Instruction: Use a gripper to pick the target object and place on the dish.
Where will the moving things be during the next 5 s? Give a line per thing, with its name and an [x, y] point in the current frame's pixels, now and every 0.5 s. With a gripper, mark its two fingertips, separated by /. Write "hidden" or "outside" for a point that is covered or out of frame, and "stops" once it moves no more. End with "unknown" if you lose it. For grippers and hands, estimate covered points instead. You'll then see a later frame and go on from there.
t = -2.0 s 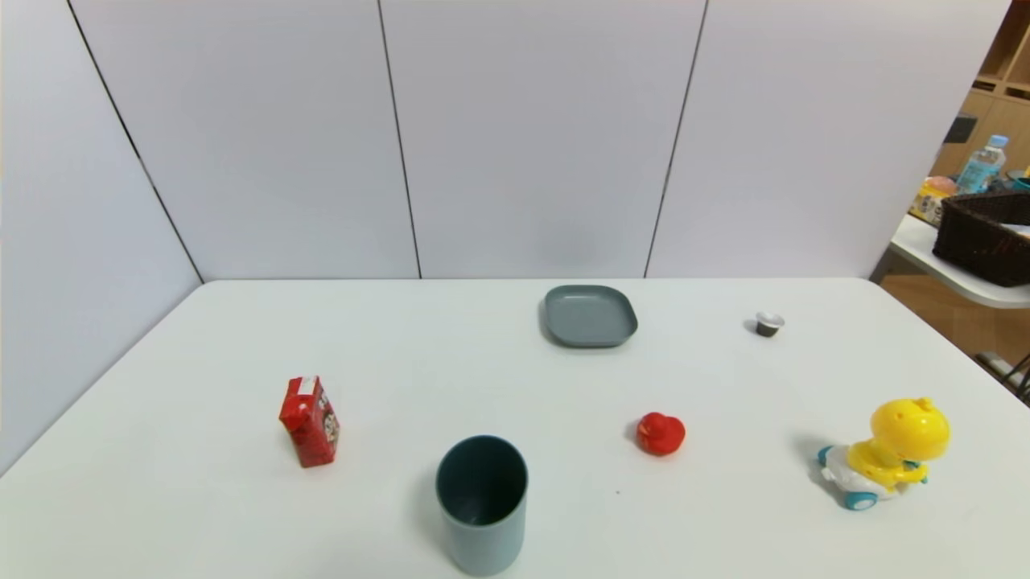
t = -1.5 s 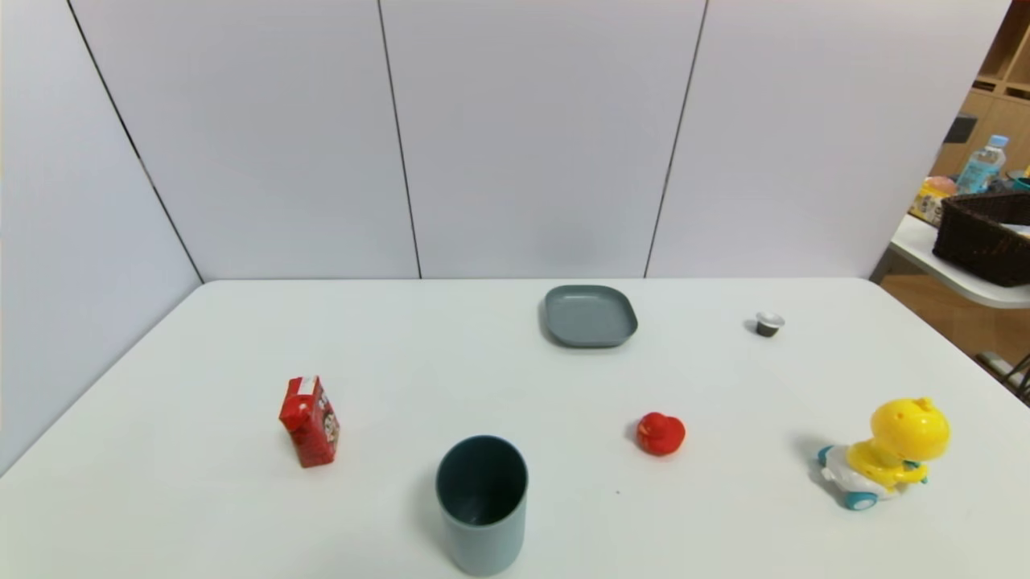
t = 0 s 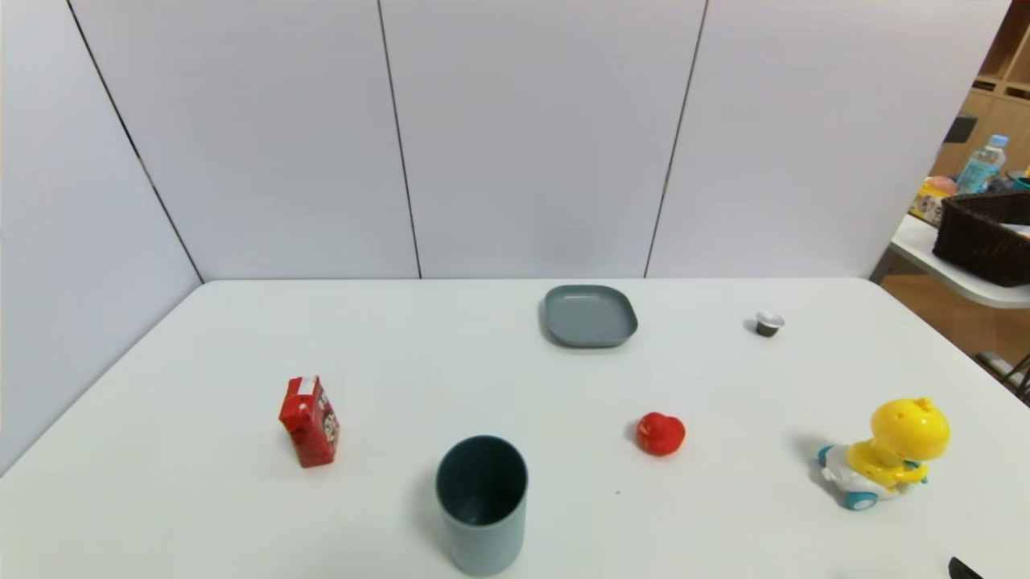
robot's right gripper: [958, 564]/outside [941, 559]/outside [922, 515]/[1022, 496] [894, 504]/[997, 489] [891, 515]/[994, 497] [895, 506]/[1000, 486] [876, 470]/[981, 452] [853, 474]/[954, 457] [839, 458]/[938, 444] [831, 457]/[928, 444] [823, 449]/[918, 437]

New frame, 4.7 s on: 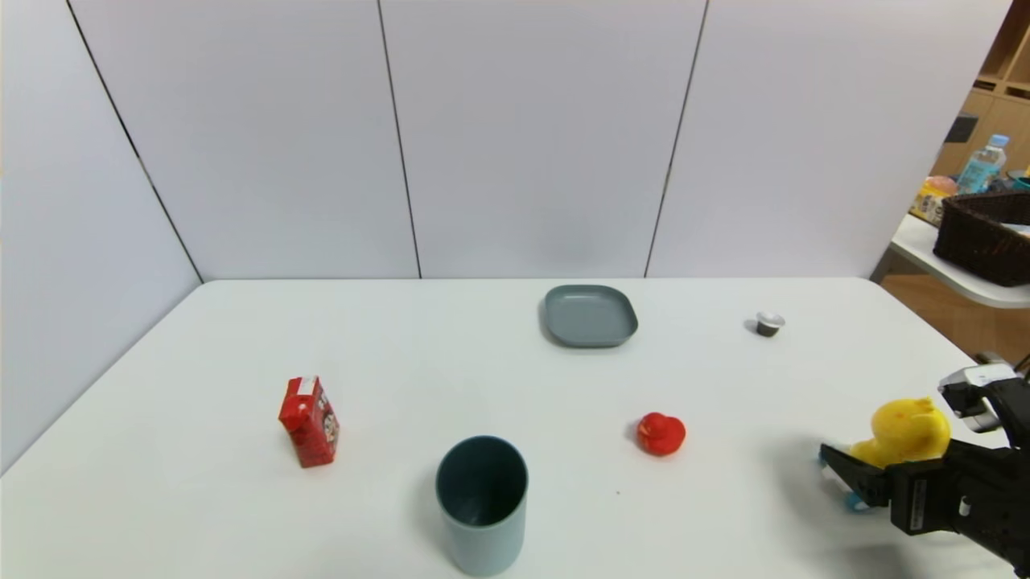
yellow duck toy on wheels: [885, 455] [885, 455] [885, 455] [882, 450] [879, 446] [876, 442] [870, 439] [868, 438] [864, 414] [862, 383] [867, 337]
robot's right gripper: [827, 448]/[923, 435] [818, 444]/[913, 432] [811, 442]/[904, 431] [807, 439]/[899, 428] [805, 436]/[896, 425] [803, 430]/[893, 419] [819, 426]/[875, 419] [827, 426]/[869, 421] [844, 402]/[861, 400] [846, 383]/[863, 381] [862, 320]/[880, 319]

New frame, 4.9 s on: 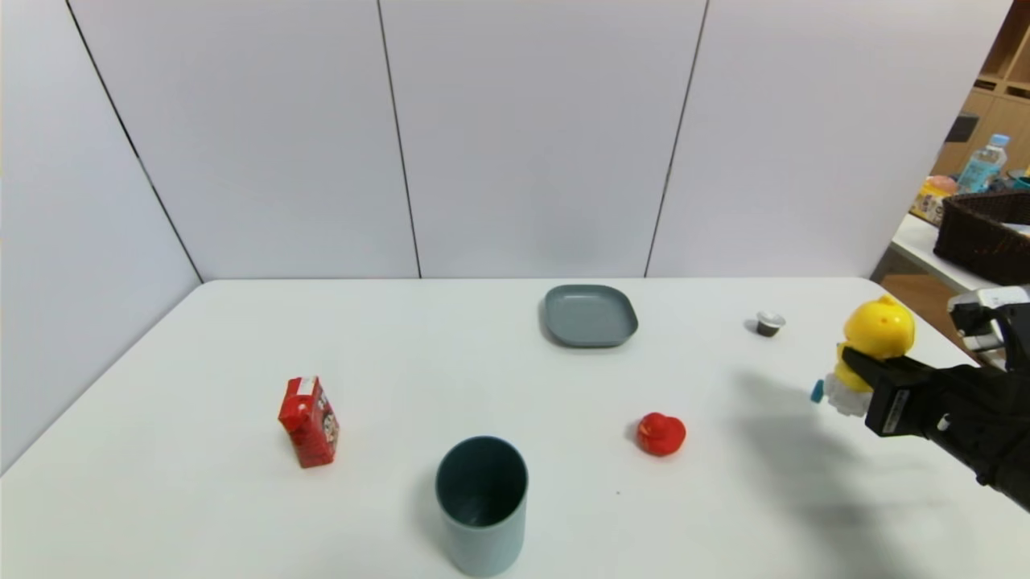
yellow duck toy on wheels: [866, 355] [869, 285] [798, 249] [721, 216] [653, 232] [590, 252] [589, 268] [592, 286] stops
robot's right gripper: [853, 347]/[870, 346] [855, 276]/[873, 274] [800, 248]/[816, 245] [706, 208]/[719, 205] [607, 228]/[618, 224] [574, 248]/[585, 244] [576, 265]/[586, 261] [576, 283]/[586, 279] [576, 286]/[585, 282] [573, 290]/[593, 282] [560, 294]/[601, 276]

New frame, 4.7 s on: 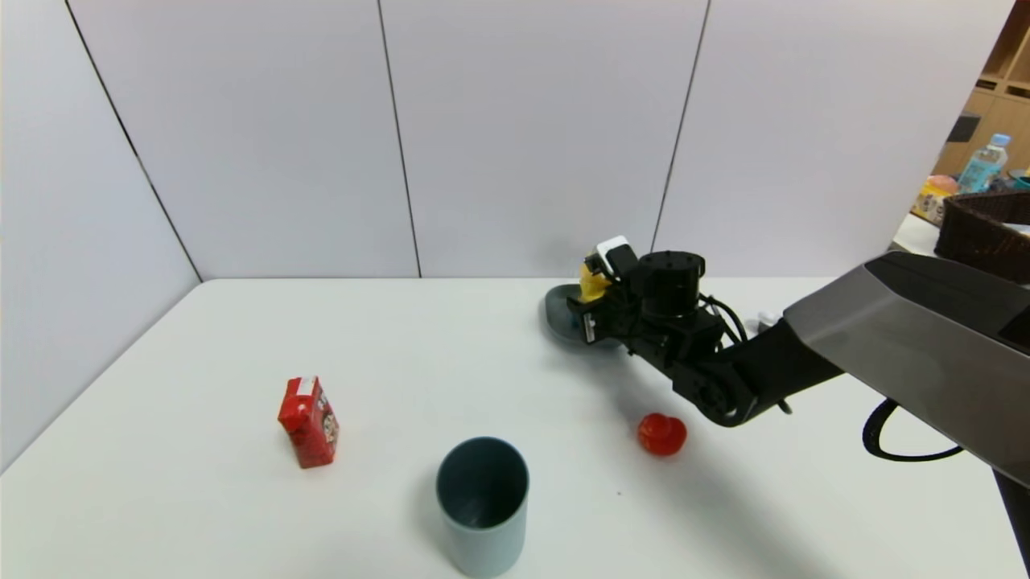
robot's right gripper: [566, 295]/[598, 281] [556, 281]/[603, 261] [555, 269]/[610, 246] [567, 222]/[632, 196] [630, 148]/[715, 117] [795, 118]/[914, 79] [981, 225]/outside outside outside stops

